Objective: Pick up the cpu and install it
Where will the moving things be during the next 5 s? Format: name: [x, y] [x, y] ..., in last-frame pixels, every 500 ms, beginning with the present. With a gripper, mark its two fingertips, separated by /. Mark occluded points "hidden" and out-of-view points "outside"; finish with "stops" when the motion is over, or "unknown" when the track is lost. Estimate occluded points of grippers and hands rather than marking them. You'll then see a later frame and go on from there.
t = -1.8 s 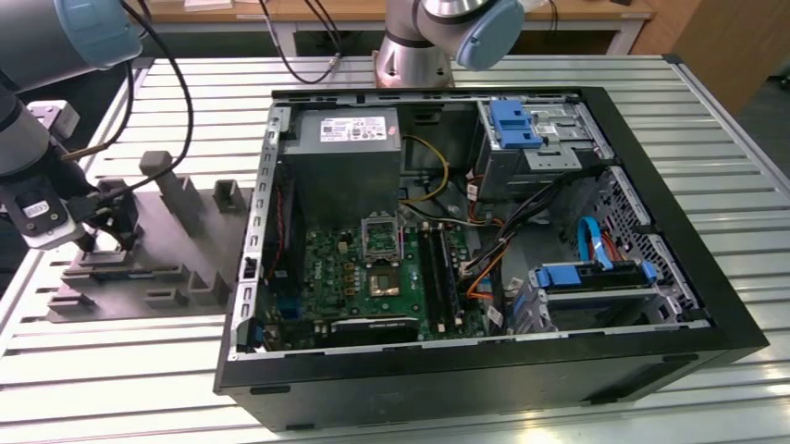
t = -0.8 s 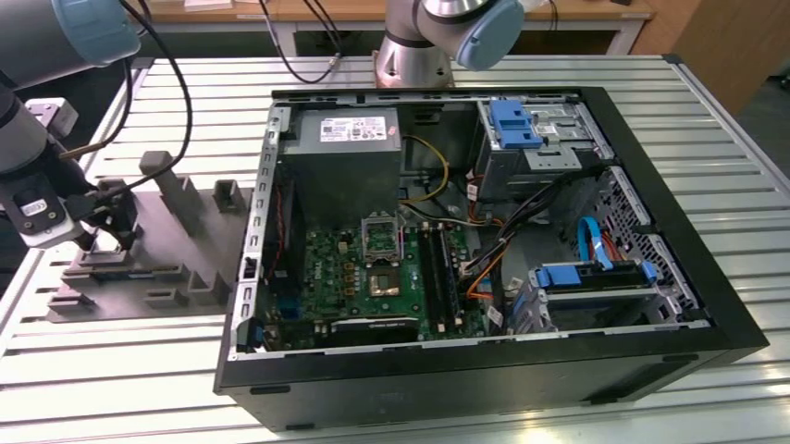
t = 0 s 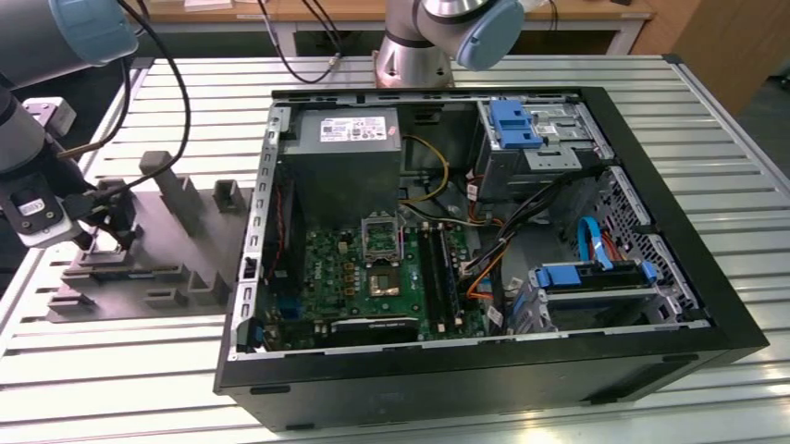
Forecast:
silver square CPU: [110, 242] [109, 242] [109, 242] [105, 238] [102, 235] [99, 232] stops
gripper: [132, 253]/[95, 256] [131, 253]/[95, 256] [129, 253]/[99, 256] [126, 251]/[97, 253] [122, 247]/[93, 249] stops

